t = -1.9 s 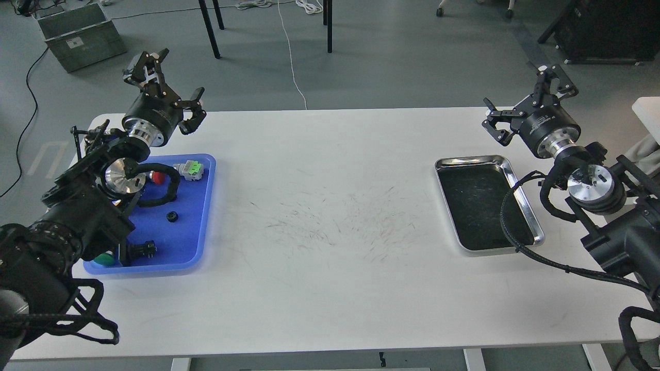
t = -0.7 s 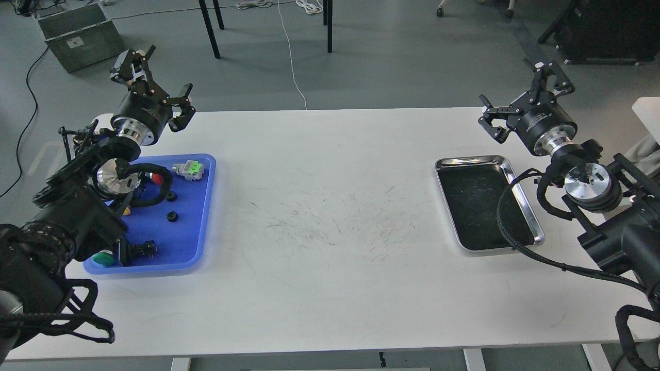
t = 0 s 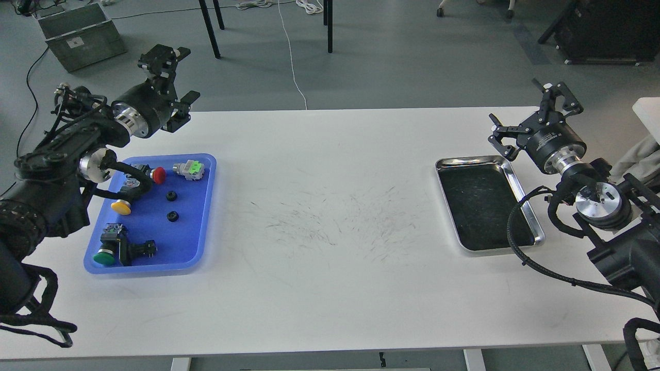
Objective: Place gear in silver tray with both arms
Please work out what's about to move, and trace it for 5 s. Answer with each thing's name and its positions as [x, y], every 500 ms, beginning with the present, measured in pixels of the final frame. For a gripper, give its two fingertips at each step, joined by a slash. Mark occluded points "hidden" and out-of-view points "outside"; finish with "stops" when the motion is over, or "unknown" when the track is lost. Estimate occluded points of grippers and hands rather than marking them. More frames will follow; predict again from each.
robot's left gripper: [188, 56]/[199, 96] [241, 39]/[225, 72] [307, 145]/[275, 135] [303, 186]/[272, 165] [245, 175]/[210, 157] [198, 183]/[164, 170] [182, 193]/[151, 182] [184, 199]/[161, 190] [175, 199]/[170, 196] [174, 180]/[171, 178] [225, 115]/[221, 114]
robot's right gripper: [536, 84]/[497, 115] [567, 59]/[524, 95] [620, 69]/[572, 105] [618, 104]/[570, 134] [614, 113]/[568, 142] [606, 113]/[560, 142] [607, 110]/[561, 139] [603, 113]/[558, 142] stops

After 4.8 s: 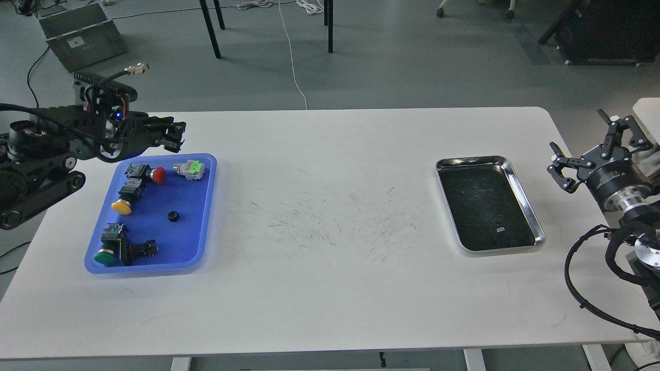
robot's left gripper: [183, 125]/[180, 123] [330, 151]/[327, 149] [377, 197]/[374, 195] [368, 221]/[364, 219] [386, 236]/[353, 218] [402, 164]/[365, 158] [230, 39]/[214, 74] [132, 66]/[151, 106] [115, 79]/[152, 113] [109, 83]/[148, 114] [103, 84]/[144, 115]
robot's right gripper: [603, 114]/[558, 143] [602, 114]/[557, 144] [595, 117]/[553, 148] [591, 116]/[549, 147] [592, 116]/[550, 147] [590, 107]/[548, 138] [547, 70]/[511, 108] [430, 69]/[426, 112] [347, 151]/[378, 167] [344, 208]/[382, 203] [345, 230]/[380, 222]

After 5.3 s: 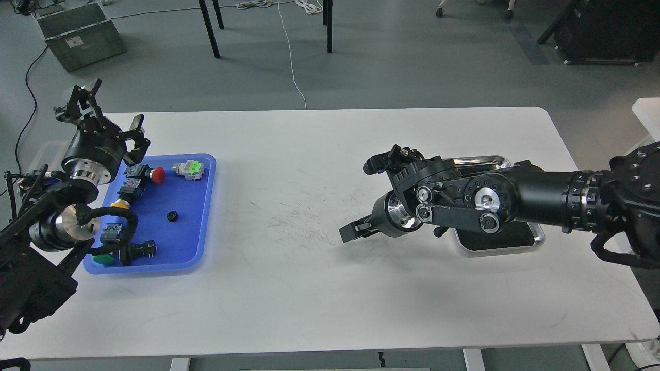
robot's left gripper: [100, 83]/[141, 114] [96, 82]/[137, 113] [95, 81]/[137, 111] [95, 80]/[136, 111] [95, 79]/[136, 110] [96, 79]/[138, 110] [98, 79]/[140, 110] [98, 77]/[139, 108] [94, 69]/[136, 101] [81, 64]/[125, 95] [122, 60]/[160, 94]
robot's right gripper: [347, 235]/[381, 225] [351, 235]/[379, 225] [365, 232]/[373, 229] [365, 220]/[366, 220] [407, 125]/[408, 125] [488, 148]/[489, 149] [475, 175]/[485, 177] [460, 164]/[492, 173] [465, 51]/[476, 86] [523, 31]/[484, 66] [516, 78]/[475, 105]

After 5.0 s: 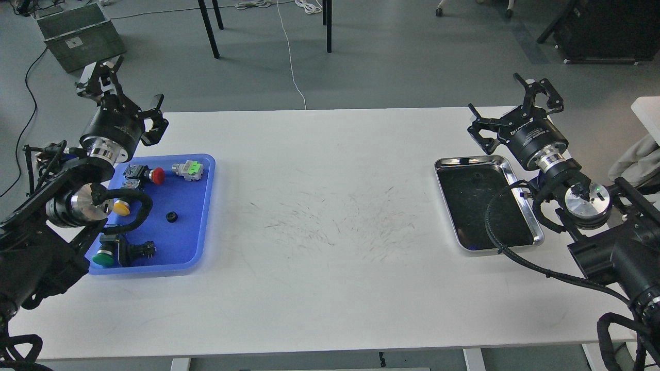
small black gear: [172, 216] [172, 216] [172, 216] hidden hidden [172, 216] [171, 216] [172, 158] hidden hidden hidden
robot's left gripper: [124, 58]/[162, 93] [209, 81]/[199, 112] [213, 187]/[180, 179] [186, 214]/[155, 200] [183, 213]/[156, 202] [183, 219]/[165, 211] [173, 217]/[169, 215] [180, 147]/[176, 146] [287, 116]/[283, 115] [378, 186]/[374, 185] [363, 209]/[359, 208]
robot's right gripper: [516, 78]/[474, 105] [511, 77]/[469, 103] [510, 82]/[468, 108] [513, 79]/[471, 105] [511, 80]/[469, 106] [513, 78]/[471, 105] [513, 78]/[471, 105] [513, 76]/[471, 103] [522, 75]/[480, 102] [540, 79]/[497, 105] [541, 80]/[498, 107]

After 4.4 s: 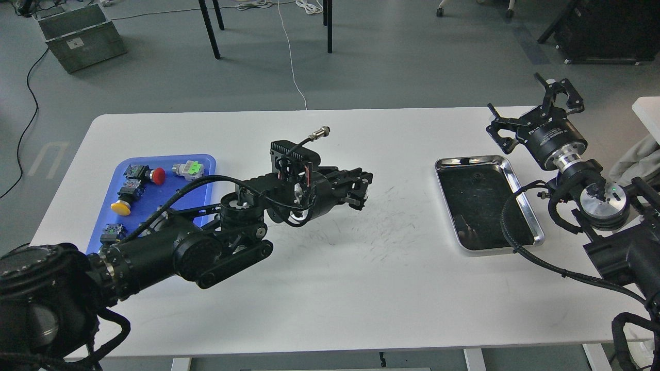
robot's left gripper: [372, 178]/[368, 176] [364, 208]/[361, 206] [361, 218]/[356, 216] [379, 222]/[348, 209] [376, 154]/[343, 158] [268, 39]/[267, 79] [134, 39]/[169, 77] [108, 59]/[150, 91] [107, 63]/[148, 96] [105, 66]/[145, 99] [98, 66]/[139, 98]
robot's right gripper: [538, 78]/[495, 105] [541, 80]/[498, 107] [541, 79]/[498, 106] [540, 79]/[497, 106] [536, 79]/[494, 106] [509, 50]/[471, 84] [396, 32]/[380, 79] [321, 148]/[357, 163] [344, 192]/[381, 186] [350, 212]/[385, 203] [350, 214]/[385, 206]

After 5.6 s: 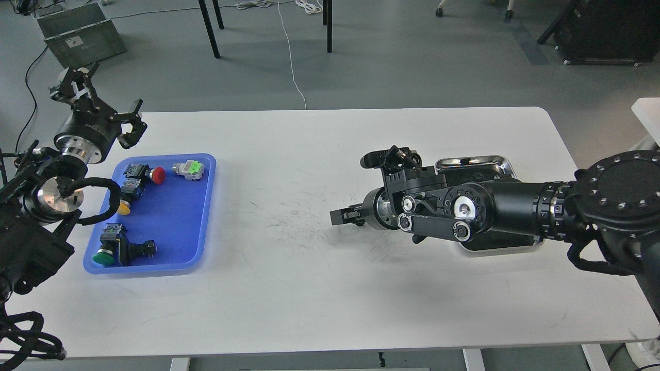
robot's right gripper: [341, 216]/[376, 209] [338, 222]/[367, 217] [349, 217]/[358, 215] [341, 222]/[371, 215] [337, 216]/[372, 211] [331, 223]/[366, 217] [342, 226]/[359, 222] [348, 226]/[361, 223] [355, 221]/[356, 221] [319, 159]/[319, 159] [455, 160]/[456, 160]

